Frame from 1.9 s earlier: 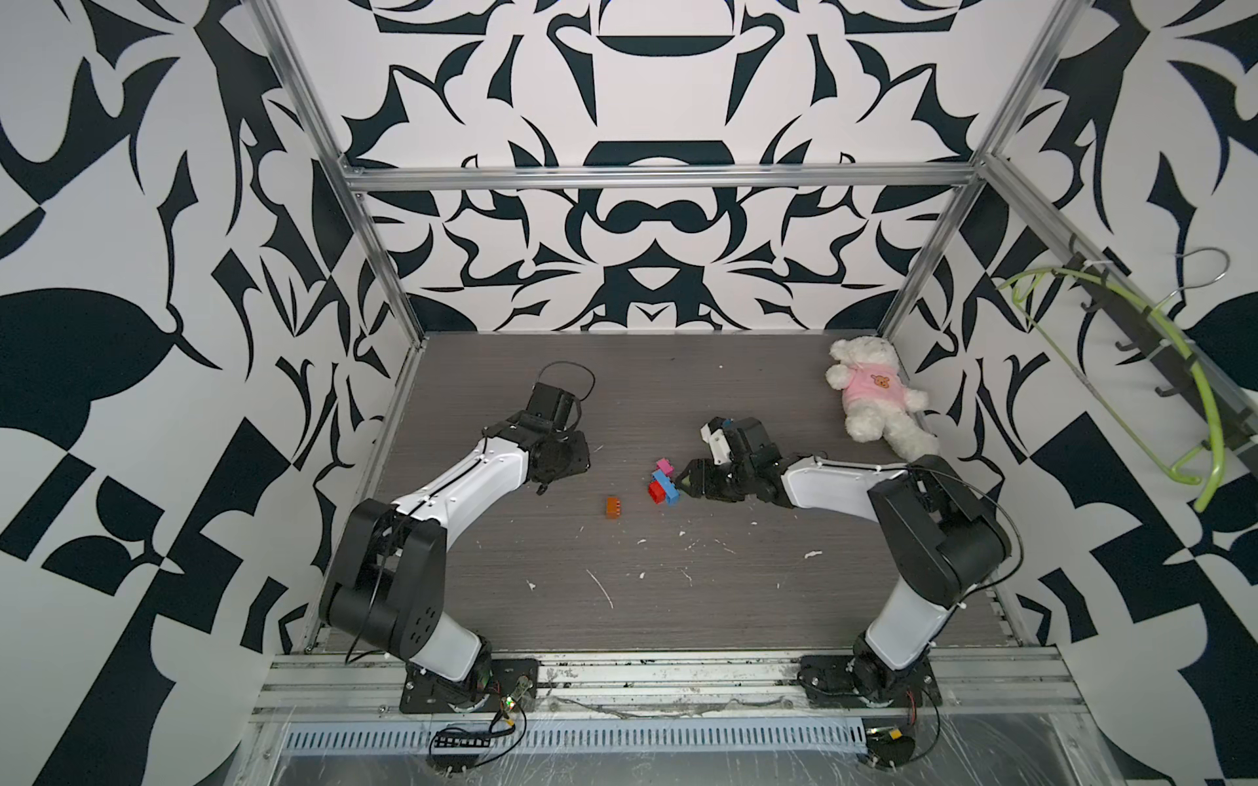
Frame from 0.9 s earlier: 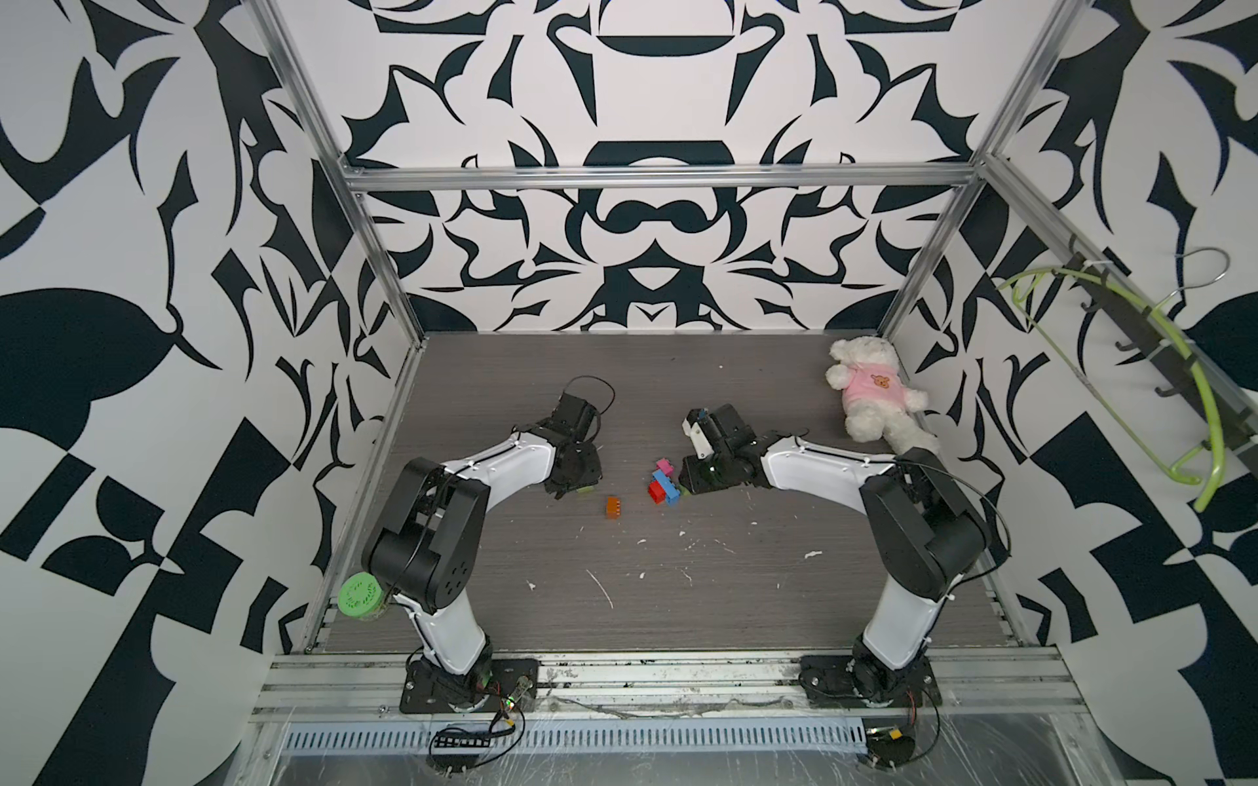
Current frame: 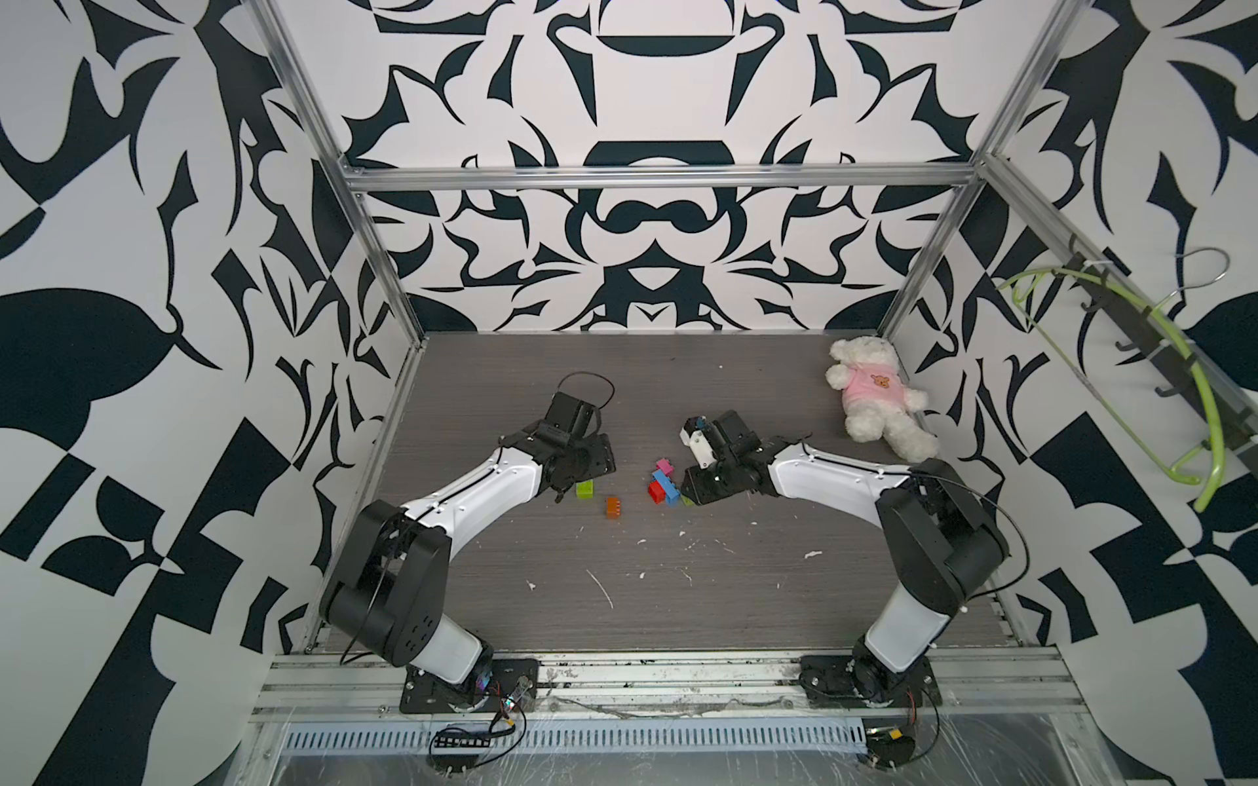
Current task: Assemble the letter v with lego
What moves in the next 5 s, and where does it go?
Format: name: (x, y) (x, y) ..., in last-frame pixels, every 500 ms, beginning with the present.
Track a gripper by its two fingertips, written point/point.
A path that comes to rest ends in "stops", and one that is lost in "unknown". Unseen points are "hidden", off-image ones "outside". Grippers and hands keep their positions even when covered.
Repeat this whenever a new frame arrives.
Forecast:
right gripper: (680, 485)/(694, 503) (676, 489)/(688, 507) (668, 491)/(680, 509) (664, 492)/(675, 510) (664, 495)/(674, 512) stops

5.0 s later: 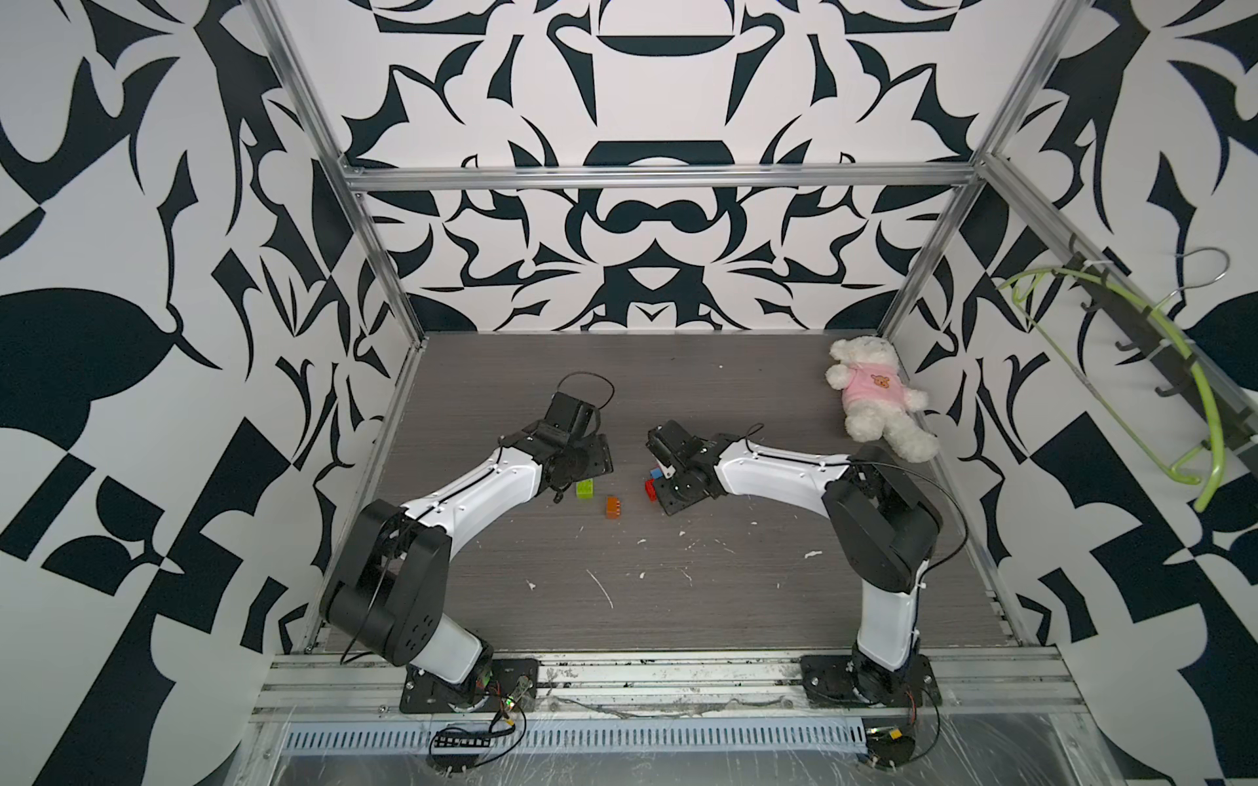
right gripper: (657, 499)/(666, 515) (651, 499)/(660, 517) (647, 499)/(659, 518) (652, 499)/(662, 516) (658, 497)/(668, 514) (666, 499)/(679, 520) (674, 500)/(690, 525) (668, 502)/(685, 523) (643, 503)/(658, 510) (617, 504)/(632, 497) (606, 504)/(620, 490)

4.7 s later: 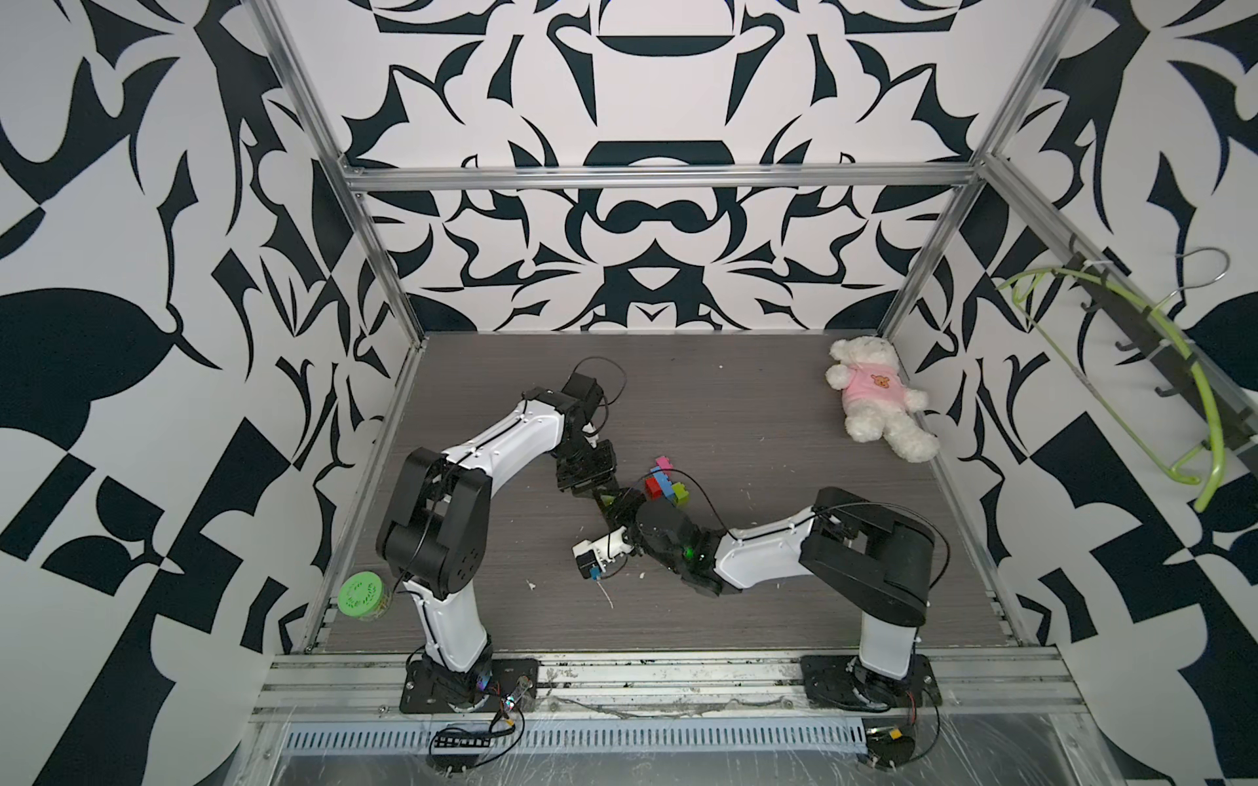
left gripper: (615, 491)/(598, 499) (613, 487)/(596, 495) (601, 413)/(604, 432) (607, 390)/(619, 413) (625, 401)/(637, 424) (630, 404)/(642, 427) (631, 406)/(643, 428) (648, 418)/(662, 441) stops
right gripper: (607, 505)/(621, 491) (605, 503)/(619, 489) (652, 497)/(667, 503) (678, 493)/(693, 511) (691, 490)/(703, 514) (693, 489)/(706, 515) (692, 489)/(706, 515) (687, 494)/(701, 520) (683, 497)/(697, 521) (674, 496)/(688, 518) (668, 498)/(681, 520)

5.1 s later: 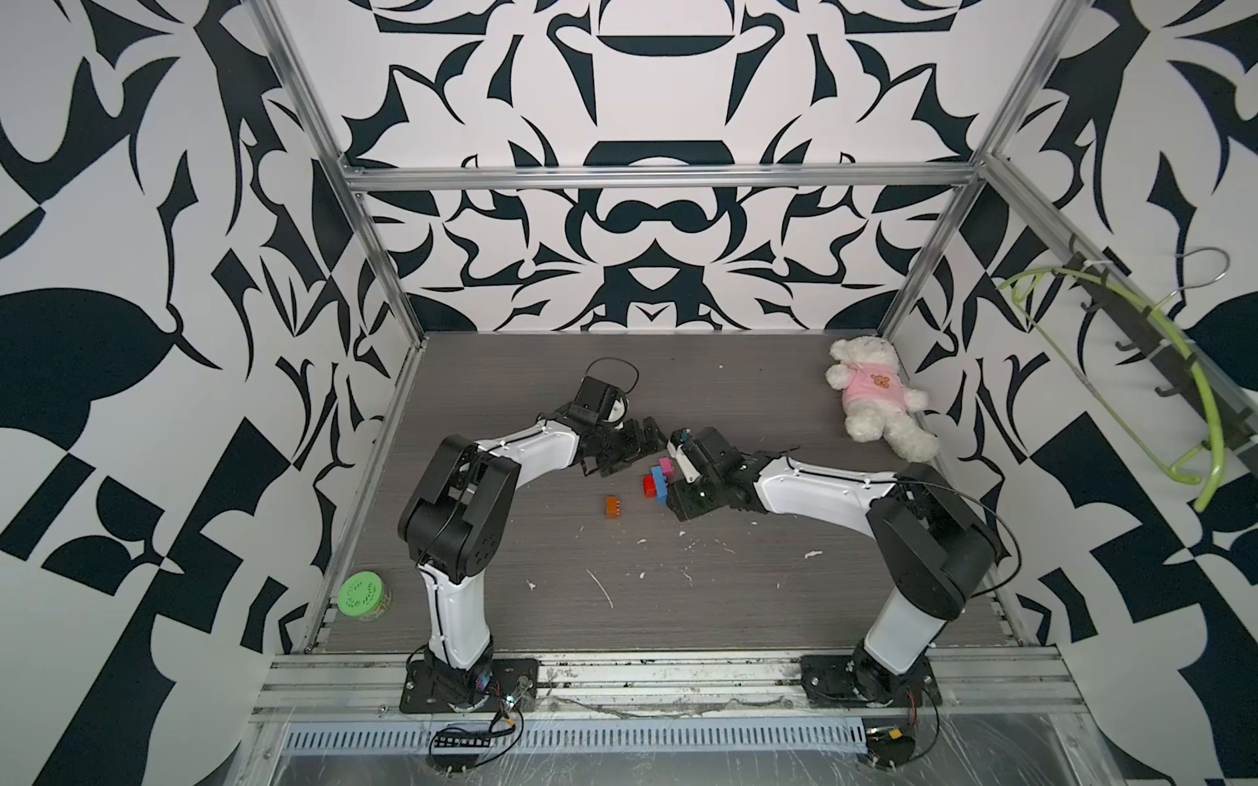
left gripper: (655, 421)/(666, 444) (653, 422)/(666, 446) (651, 424)/(661, 448) (650, 425)/(659, 449) (648, 427)/(658, 450) (645, 427)/(655, 452) (642, 428)/(652, 453) (639, 422)/(649, 448) (615, 426)/(627, 452) (605, 424)/(621, 450) (610, 441)/(623, 466)
right gripper: (666, 499)/(680, 521) (672, 499)/(684, 519) (667, 499)/(681, 519) (666, 498)/(680, 517) (665, 498)/(679, 515) (661, 500)/(676, 518) (656, 502)/(672, 520) (655, 499)/(670, 517) (645, 503)/(662, 521) (658, 503)/(682, 523) (681, 487)/(703, 506)

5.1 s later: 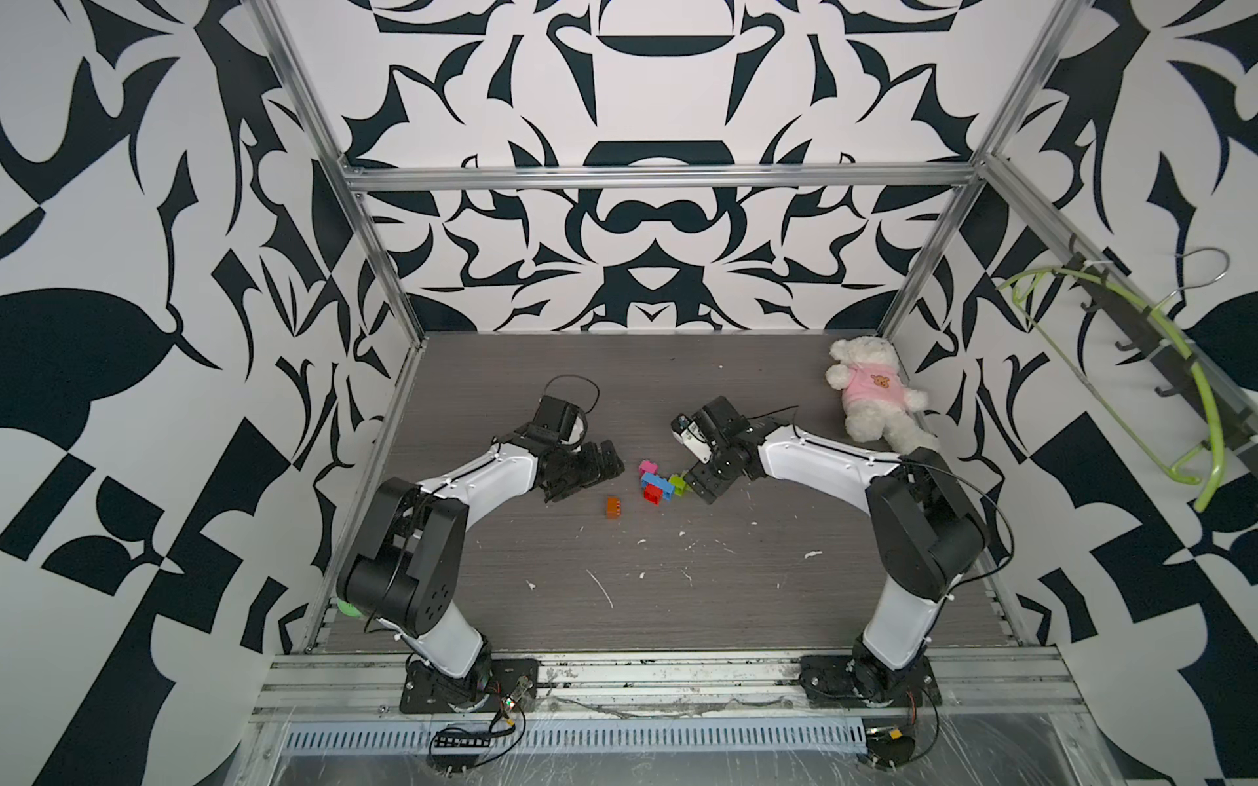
orange lego brick: (611, 505) (611, 505) (613, 507) (617, 495) (611, 458) hidden hidden (586, 474) (586, 474) (602, 463) (623, 451)
left gripper: (611, 444)/(623, 470) (623, 467)/(630, 496) (625, 489)/(625, 509) (631, 483)/(615, 495) (623, 450)/(603, 462) (607, 464)/(586, 479) (553, 432)/(556, 451) (521, 414)/(539, 436) (521, 416)/(540, 439) (534, 418)/(552, 442) (549, 420)/(567, 444)
right gripper: (686, 483)/(708, 503) (679, 497)/(702, 517) (694, 481)/(714, 499) (708, 479)/(729, 501) (702, 476)/(721, 497) (676, 481)/(702, 505) (618, 485)/(643, 507) (585, 487)/(609, 507) (587, 487)/(613, 502) (603, 476)/(627, 490) (621, 461)/(643, 476)

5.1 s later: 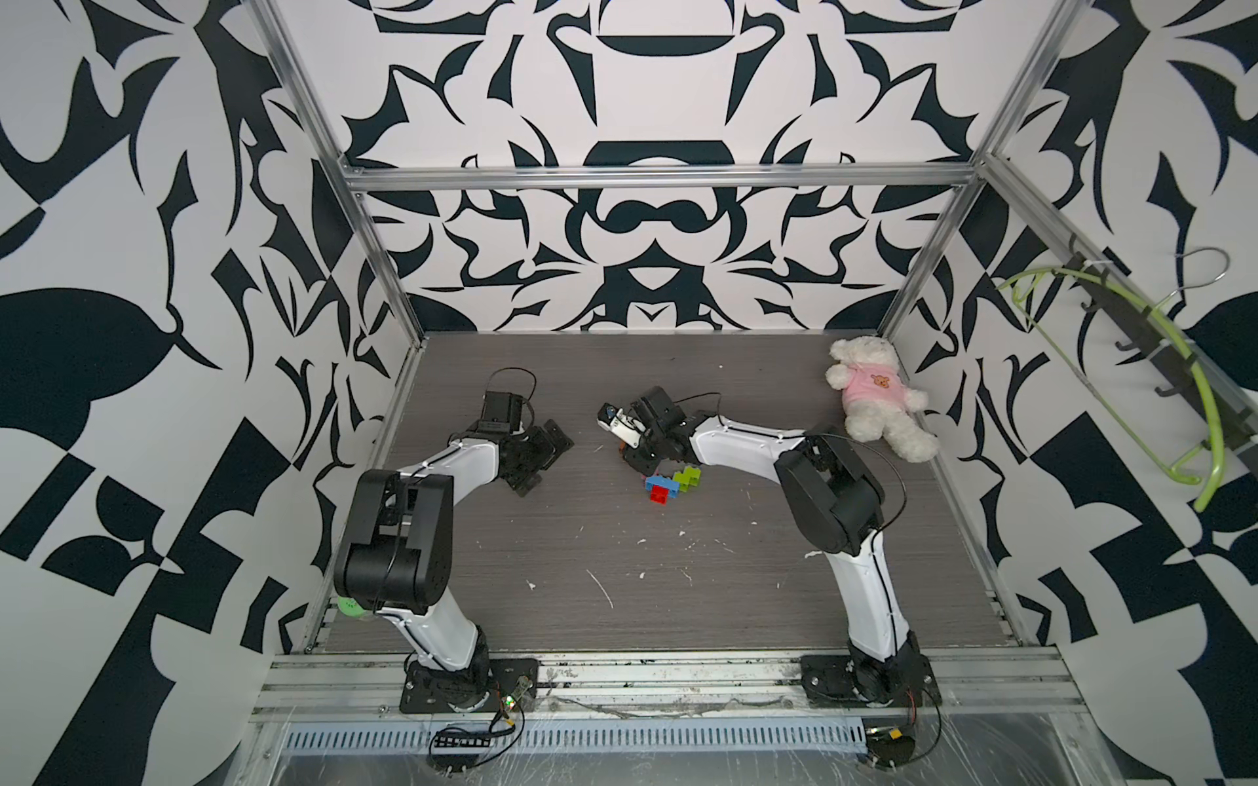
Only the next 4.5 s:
left gripper: (552, 421)/(570, 444) (557, 419)/(576, 442) (606, 404)/(623, 425) (633, 400)/(649, 421) (639, 403)/(657, 422) (639, 413)/(657, 434) (620, 413)/(638, 435) (596, 412)/(615, 433) (583, 409)/(602, 431) (604, 394)/(623, 418)
right gripper: (625, 458)/(647, 474) (633, 464)/(658, 482) (658, 490)/(684, 506) (660, 504)/(689, 519) (651, 501)/(680, 517) (648, 498)/(677, 512) (649, 489)/(677, 502) (651, 478)/(679, 490) (655, 472)/(683, 484) (665, 496)/(695, 510)

